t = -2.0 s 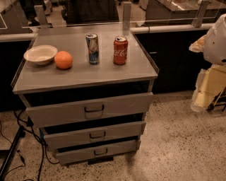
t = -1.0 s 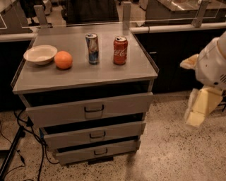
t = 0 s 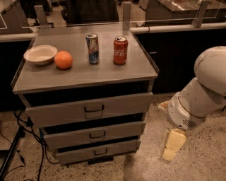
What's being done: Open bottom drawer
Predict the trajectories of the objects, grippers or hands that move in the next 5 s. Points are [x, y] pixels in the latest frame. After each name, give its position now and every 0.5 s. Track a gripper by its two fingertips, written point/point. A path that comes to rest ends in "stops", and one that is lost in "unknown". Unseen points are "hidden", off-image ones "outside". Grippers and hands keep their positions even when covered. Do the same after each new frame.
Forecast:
white gripper with yellow fingers: [159, 106]/[165, 161] [158, 111]/[162, 165] [156, 124]/[155, 176] [152, 129]/[152, 176] [151, 131]/[150, 176] [146, 136]/[142, 179] [140, 137]/[134, 179] [134, 135]/[129, 174] [131, 135]/[126, 172] [129, 137]/[124, 171] [126, 139]/[120, 172]

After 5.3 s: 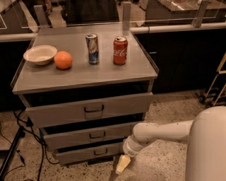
white gripper with yellow fingers: [124, 140]/[118, 173] [125, 143]/[118, 176] [122, 145]/[116, 177] [118, 147]/[112, 179] [113, 148]/[107, 179] [111, 148]/[105, 178] [108, 150]/[102, 180] [106, 151]/[100, 179] [104, 151]/[98, 179] [104, 151]/[98, 178] [103, 149]/[98, 177]

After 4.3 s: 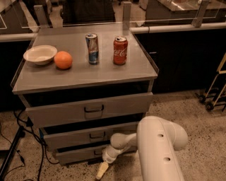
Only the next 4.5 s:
gray drawer with black handle: [98, 151] [98, 151] [98, 151] [98, 151] [99, 153] [99, 155] [99, 157] [100, 162] [101, 166] [102, 170]
white gripper with yellow fingers: [104, 151]/[98, 179] [104, 150]/[98, 178] [102, 150]/[97, 178] [101, 152]/[96, 180] [102, 155]/[97, 180] [103, 158]/[99, 180] [103, 162]/[100, 180] [106, 171]/[103, 180] [108, 177]/[105, 180] [110, 180]/[108, 180]

